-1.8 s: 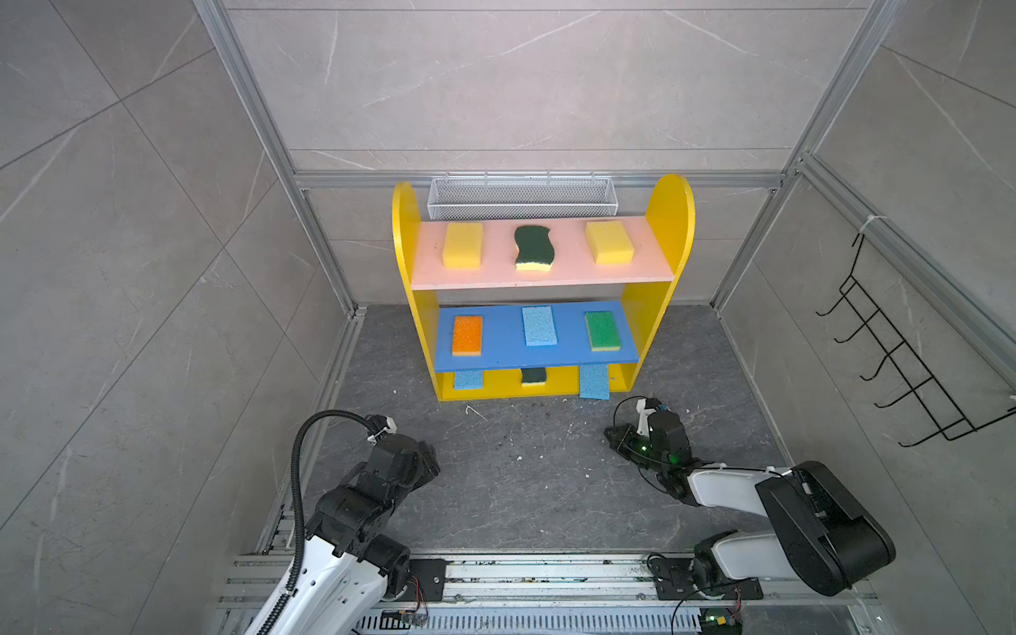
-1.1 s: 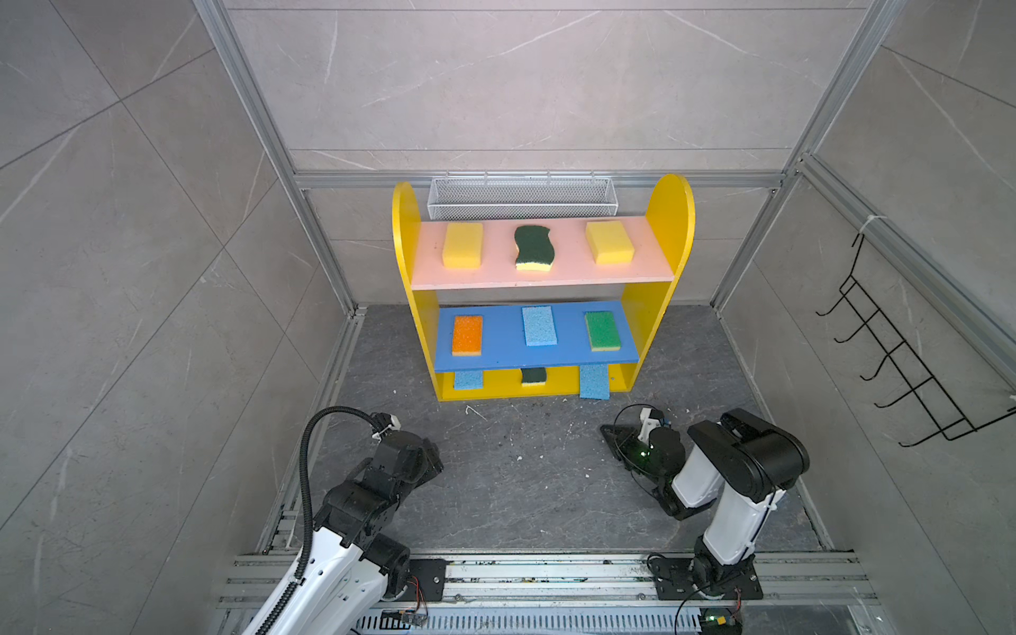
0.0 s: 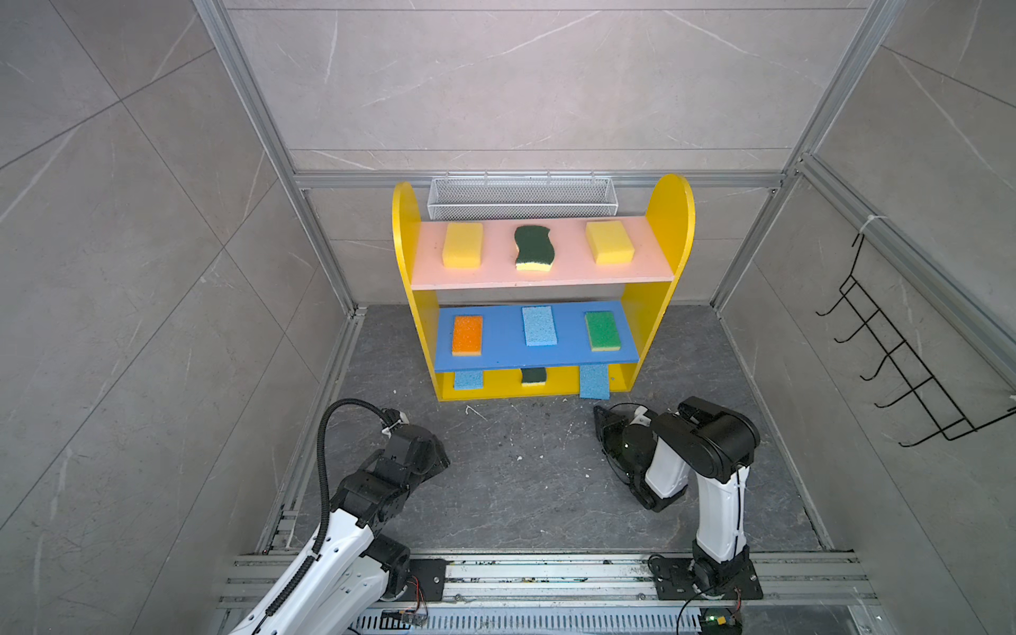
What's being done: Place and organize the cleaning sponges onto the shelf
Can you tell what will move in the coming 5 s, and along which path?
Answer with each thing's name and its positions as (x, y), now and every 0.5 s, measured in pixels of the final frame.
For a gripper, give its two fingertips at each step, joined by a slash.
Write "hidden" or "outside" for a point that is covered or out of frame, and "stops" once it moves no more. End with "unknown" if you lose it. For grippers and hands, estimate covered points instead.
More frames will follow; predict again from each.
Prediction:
robot's right gripper: (596, 409)/(596, 410) (595, 408)/(595, 409) (594, 405)/(594, 406) (590, 402)/(590, 403) (592, 402)/(592, 403) (600, 397)/(600, 399) (601, 393)/(601, 394) stops

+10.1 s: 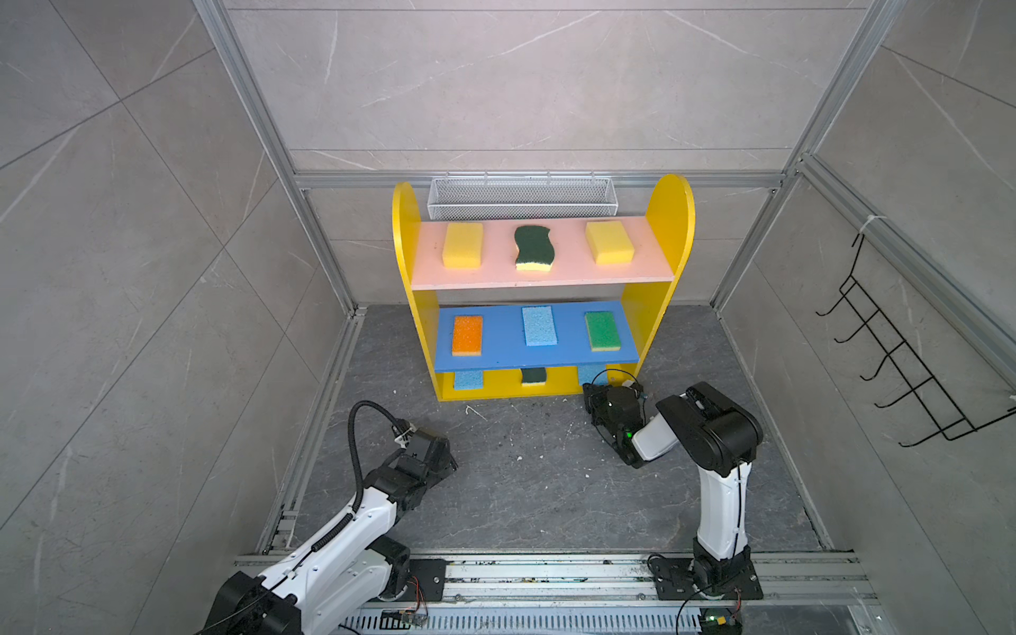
robot's right gripper: (585, 386)/(585, 388) (585, 386)/(585, 388) (585, 386)/(585, 388) (587, 387)/(587, 388) (588, 387)/(588, 388) (587, 387)/(587, 388) (587, 387)/(587, 388) (592, 392)/(592, 393) (599, 414)/(599, 415) (621, 411)/(622, 412) (633, 415)/(634, 416)

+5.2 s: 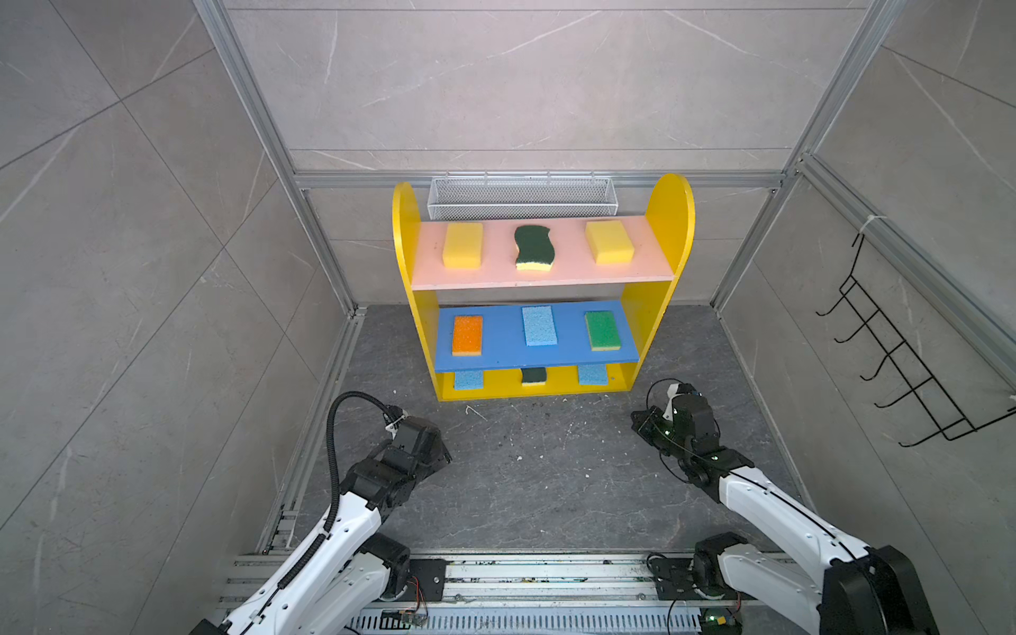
robot's right gripper: (632, 414)/(633, 415) (618, 416)/(618, 417) (613, 412)/(613, 413) (603, 406)/(603, 407) (606, 393)/(606, 394) (603, 392)/(603, 393) (605, 392)/(606, 393) (605, 388)/(605, 389) stops

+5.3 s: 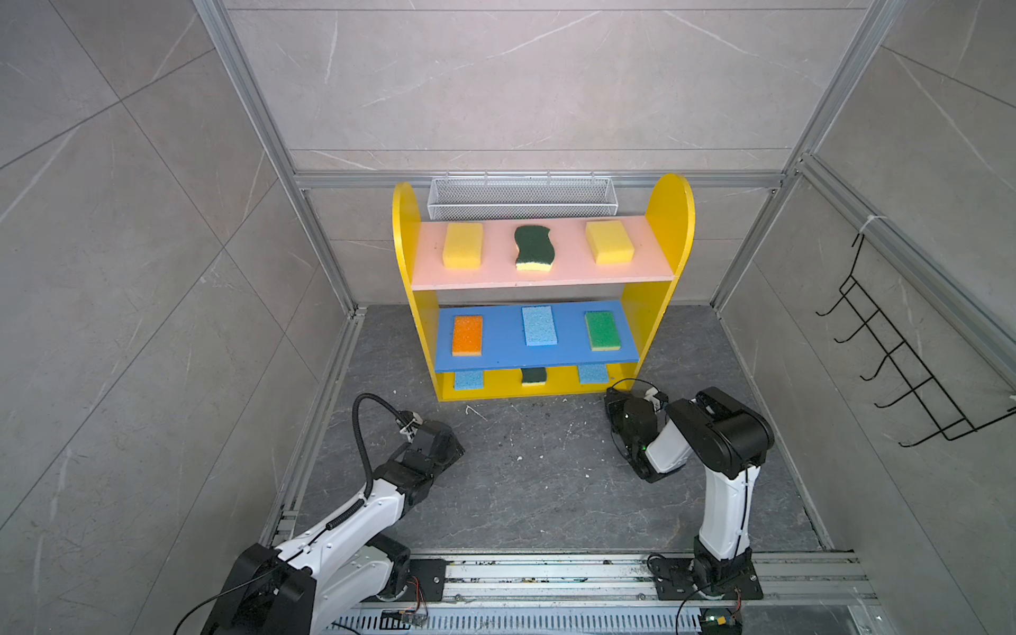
robot's left gripper: (436, 453)/(456, 438) (423, 444)/(447, 430) (387, 423)/(419, 410) (384, 388)/(433, 381) (353, 396)/(395, 380) (357, 408)/(395, 392) (371, 420)/(409, 409) (373, 403)/(411, 394) stops
robot's right gripper: (609, 389)/(610, 390) (623, 386)/(623, 387) (642, 394)/(646, 396) (659, 365)/(691, 380) (674, 375)/(709, 391) (679, 381)/(714, 396) (651, 393)/(684, 397) (639, 388)/(676, 388) stops

